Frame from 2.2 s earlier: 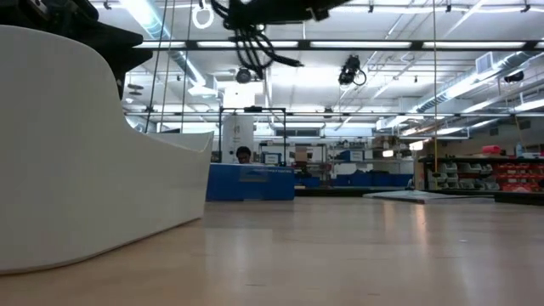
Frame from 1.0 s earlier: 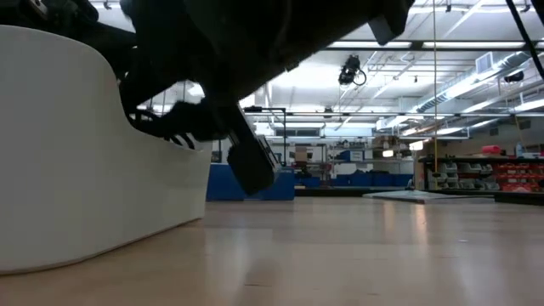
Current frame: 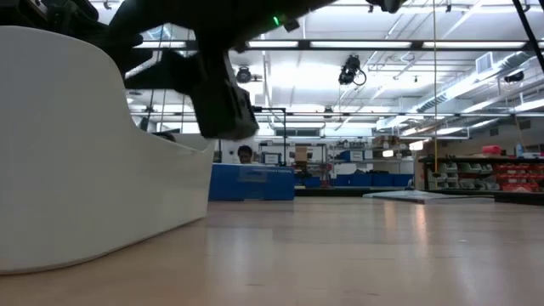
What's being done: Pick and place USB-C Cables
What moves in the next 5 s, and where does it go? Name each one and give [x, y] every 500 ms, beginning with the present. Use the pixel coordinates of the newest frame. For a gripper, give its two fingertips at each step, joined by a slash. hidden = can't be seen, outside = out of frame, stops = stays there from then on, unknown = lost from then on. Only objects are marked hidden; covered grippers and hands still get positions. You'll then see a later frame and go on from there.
right gripper: [92, 45]/[124, 83] outside outside [134, 124]/[143, 126] [138, 120]/[145, 122] [157, 110]/[162, 113] [149, 124]/[156, 127] [134, 105]/[142, 110] [150, 115]/[157, 120] [166, 110]/[172, 115] [152, 65]/[158, 69]

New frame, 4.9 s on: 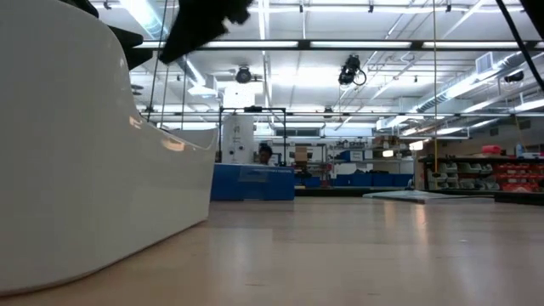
coiled black USB-C cable: [144, 150] [144, 150] [157, 151] [169, 151] [170, 151] [172, 151] [173, 150] [174, 150] [160, 114] [139, 68] [118, 81]
white plastic bin: [93, 153] [93, 153] [102, 158] [109, 162] [111, 162] [112, 163] [113, 163] stops
right gripper: [159, 59]/[165, 63] [124, 90]/[132, 94] [137, 102]/[145, 104] [144, 111]/[153, 113] [126, 108]/[139, 113] [108, 105]/[125, 114] [116, 113]/[133, 120] [143, 129]/[155, 131] [123, 101]/[132, 103] [90, 60]/[96, 65] [70, 62]/[75, 67]

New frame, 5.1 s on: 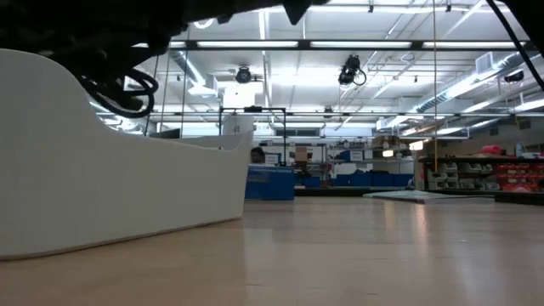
coiled black USB-C cable: [115, 87] [163, 82] [172, 112] [186, 141] [201, 158] [201, 158] [193, 158] [188, 157] stops
white plastic bin: [112, 167] [112, 167] [120, 169] [126, 169] [130, 170] [130, 170] [123, 169] [118, 169] stops
right gripper: [66, 65]/[72, 70] [112, 56]/[117, 61] [137, 87]/[142, 94] [157, 115]/[163, 124] [171, 110]/[179, 120] [208, 106]/[215, 112] [213, 131]/[218, 132] [213, 132]/[218, 134] [250, 106]/[255, 110] [307, 69]/[312, 73] [343, 52]/[347, 57]

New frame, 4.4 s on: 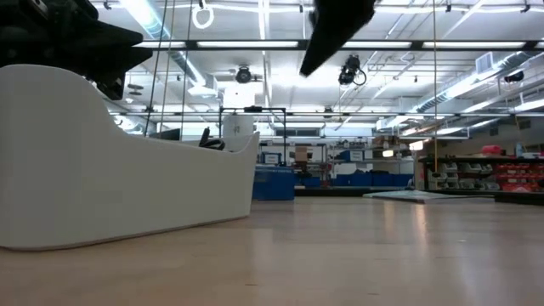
right gripper: [300, 72]/[305, 76] [336, 56]/[340, 60] [372, 39]/[375, 43] [392, 53]/[394, 57] [400, 60]/[401, 65] [399, 62]/[401, 67] [398, 64]/[399, 69] stops

